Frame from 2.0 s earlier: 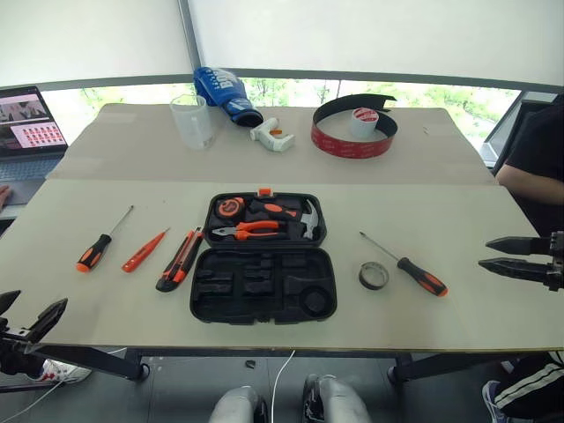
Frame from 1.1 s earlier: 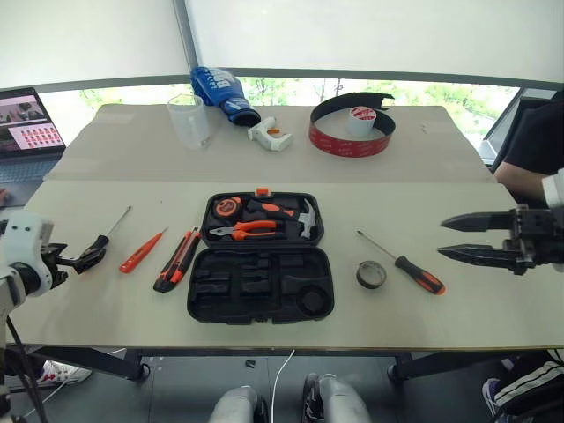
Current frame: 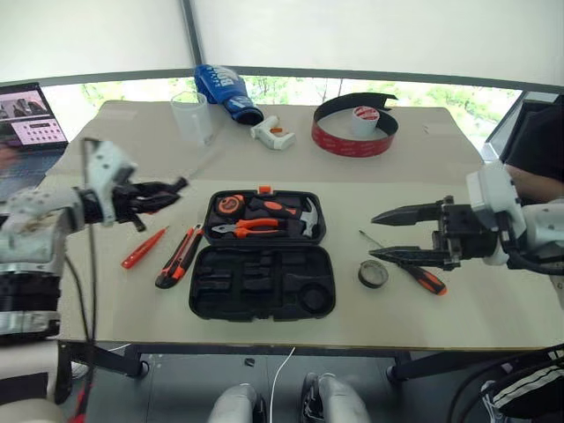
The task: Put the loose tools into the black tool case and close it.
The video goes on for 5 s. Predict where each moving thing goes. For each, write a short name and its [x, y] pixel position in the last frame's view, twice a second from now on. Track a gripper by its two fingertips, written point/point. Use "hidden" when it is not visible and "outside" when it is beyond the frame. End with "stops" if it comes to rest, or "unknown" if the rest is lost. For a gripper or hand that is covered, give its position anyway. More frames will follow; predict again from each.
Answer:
black and orange screwdriver: [176, 186] [236, 250] stops
black and orange screwdriver: [409, 268] [409, 268] [409, 268] [409, 268] [409, 268] [409, 268] [409, 268] [409, 268] [409, 268] [394, 264] [317, 247]
left gripper: [173, 185]/[182, 197] [217, 244]/[219, 259] [220, 243]/[221, 258] [226, 236]/[224, 261] [236, 228]/[227, 259] [242, 241]/[241, 249] [246, 246]/[244, 252] [251, 223]/[252, 249] [271, 216]/[267, 257] [274, 219]/[267, 262] [238, 244]/[229, 286]
right gripper: [371, 220]/[368, 253] [364, 232]/[359, 263] [365, 238]/[365, 242] [363, 244]/[363, 248] [362, 249]/[362, 253] [362, 252]/[362, 256] [362, 250]/[362, 254] [412, 260]/[402, 271] [432, 270]/[418, 284] [410, 267]/[402, 277] [344, 247]/[342, 263]

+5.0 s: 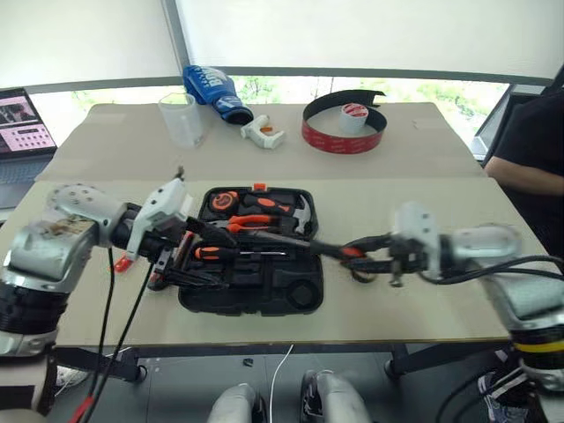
black and orange screwdriver: [317, 247] [282, 259] [279, 260] [276, 262] [274, 263] [272, 265] [269, 267] [275, 265] stops
orange voltage tester pen: [142, 252] hidden hidden hidden [137, 251] [137, 251] [137, 251] hidden [137, 251] [150, 252] [181, 252]
left gripper: [238, 244]/[229, 286] [207, 256]/[204, 299] [210, 245]/[208, 291] [212, 242]/[213, 285] [214, 240]/[218, 281] [212, 241]/[215, 282] [210, 242]/[213, 283] [143, 261]/[158, 295] [91, 265]/[116, 290] [128, 240]/[148, 259] [160, 244]/[173, 260]
right gripper: [344, 247]/[342, 263] [307, 250]/[310, 268] [302, 251]/[304, 269] [290, 252]/[291, 263] [279, 253]/[279, 258] [272, 254]/[271, 261] [264, 255]/[262, 263] [298, 229]/[295, 256] [320, 247]/[319, 278] [317, 252]/[315, 285] [325, 257]/[322, 290]

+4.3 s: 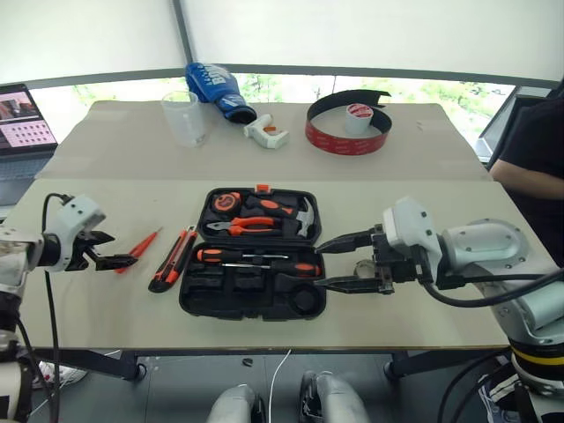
orange voltage tester pen: [137, 251] [168, 252] [199, 253] [231, 262] [235, 270] [232, 272] stops
left gripper: [115, 239]/[138, 259] [147, 242]/[163, 260] [179, 246]/[188, 261] [213, 256]/[214, 268] [220, 261]/[219, 275] [217, 262]/[214, 277] [213, 254]/[210, 276] [219, 253]/[217, 268] [225, 257]/[223, 262] [227, 257]/[225, 262] [128, 282]/[152, 296]
right gripper: [315, 250]/[313, 283] [322, 255]/[319, 288] [329, 260]/[326, 293] [334, 264]/[330, 296] [335, 263]/[330, 295] [335, 262]/[330, 294] [334, 263]/[330, 295] [335, 264]/[330, 296] [335, 265]/[330, 296] [335, 265]/[330, 297] [325, 255]/[322, 284]

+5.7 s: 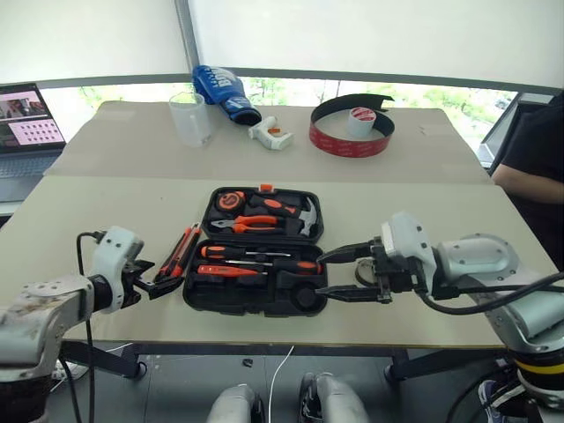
orange and black utility knife: [177, 256] [182, 253] [209, 268] [230, 287] [239, 294] stops
left gripper: [155, 263]/[184, 279] [170, 256]/[187, 266] [190, 263]/[197, 285] [206, 273]/[206, 304] [217, 274]/[219, 308] [226, 265]/[221, 305] [219, 287]/[218, 293] [227, 285]/[225, 291] [227, 293]/[225, 299] [234, 293]/[231, 300] [254, 265]/[250, 288]
right gripper: [316, 260]/[315, 292] [324, 258]/[321, 290] [329, 263]/[326, 294] [333, 266]/[330, 298] [333, 268]/[328, 300] [334, 269]/[329, 300] [334, 268]/[329, 299] [336, 271]/[330, 301] [337, 269]/[332, 299] [340, 271]/[335, 300] [358, 271]/[350, 296]

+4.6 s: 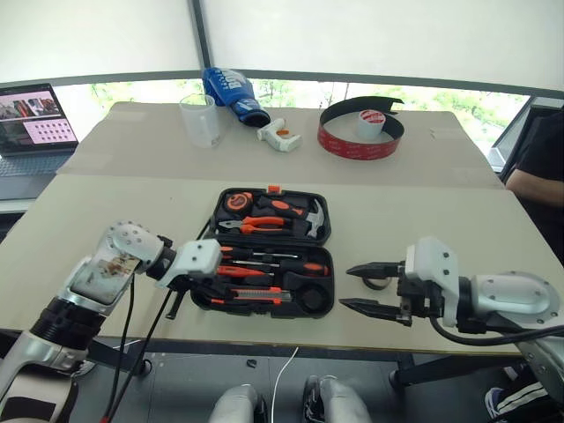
black and orange screwdriver: [238, 253] [238, 253] [238, 253] [238, 253] [238, 253] [238, 253] [238, 253] [238, 264] [238, 277] [238, 283] [238, 283]
black and orange screwdriver: [283, 264] [283, 264] [283, 264] [283, 264] [283, 264] [283, 264] [283, 264] [284, 275] [285, 289] [285, 294] [285, 294]
orange voltage tester pen: [235, 271] [233, 271] [231, 271] [231, 271] [231, 271] [231, 271] [231, 271] [231, 284] [231, 299] [231, 305] [231, 305]
orange and black utility knife: [243, 295] [242, 295] [240, 295] [238, 295] [237, 295] [237, 295] [237, 295] [239, 309] [242, 325] [243, 332] [243, 332]
small black tape roll: [373, 274] [373, 274] [369, 274] [350, 272] [318, 283] [306, 295] [306, 295] [310, 307] [315, 322] [317, 328] [317, 328]
black tool case: [262, 253] [262, 253] [261, 253] [259, 253] [258, 253] [258, 253] [258, 253] [259, 263] [260, 276] [261, 281] [261, 281]
left gripper: [237, 292]/[234, 298] [259, 258]/[254, 286] [274, 234]/[268, 281] [262, 252]/[255, 301] [252, 261]/[246, 311] [252, 261]/[246, 310] [187, 241]/[192, 256] [187, 252]/[189, 259] [198, 264]/[198, 271] [193, 254]/[199, 261] [188, 229]/[202, 235]
right gripper: [345, 271]/[339, 300] [362, 271]/[353, 295] [370, 271]/[359, 291] [347, 276]/[337, 289] [313, 287]/[310, 305] [300, 295]/[306, 324] [338, 267]/[338, 271] [338, 274]/[338, 278] [335, 283]/[335, 287] [342, 262]/[337, 270] [343, 230]/[333, 241]

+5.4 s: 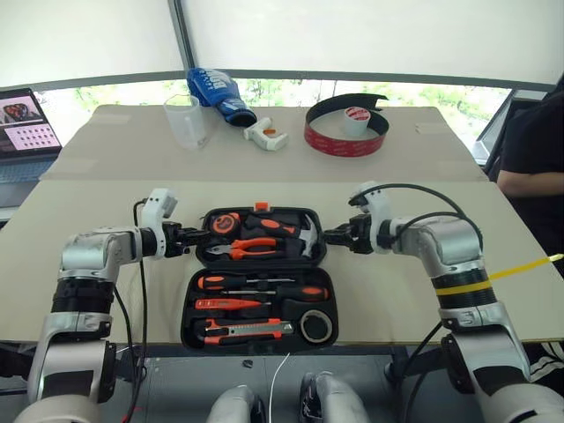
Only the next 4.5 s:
black and orange screwdriver: [238, 283] [238, 283] [241, 251] [252, 243] [253, 244] hidden hidden hidden hidden hidden
black and orange screwdriver: [285, 294] [285, 294] [284, 262] [293, 252] [293, 254] hidden hidden hidden hidden hidden
orange voltage tester pen: [231, 305] [231, 305] [234, 270] [245, 260] [244, 259] hidden hidden hidden hidden hidden
orange and black utility knife: [243, 332] [243, 332] [244, 292] [255, 282] [254, 281] hidden hidden hidden hidden hidden
small black tape roll: [317, 328] [317, 328] [311, 291] [321, 278] [320, 280] hidden hidden hidden hidden hidden
black tool case: [261, 281] [261, 281] [261, 238] [271, 232] [271, 243] [277, 265] [280, 269] [282, 262] stops
left gripper: [207, 232]/[211, 236] [202, 229]/[205, 234] [202, 191]/[204, 197] [205, 195]/[209, 201] [198, 212]/[205, 218] [138, 238]/[161, 257] [223, 210]/[223, 214] [234, 241]/[234, 246] [267, 265]/[266, 270] [275, 261]/[274, 266]
right gripper: [323, 233]/[322, 238] [321, 233]/[319, 237] [326, 204]/[324, 208] [339, 203]/[335, 209] [345, 223]/[339, 230] [385, 272]/[373, 296] [336, 319]/[336, 323] [347, 256]/[346, 260] [338, 290]/[338, 294] [323, 293]/[323, 297]

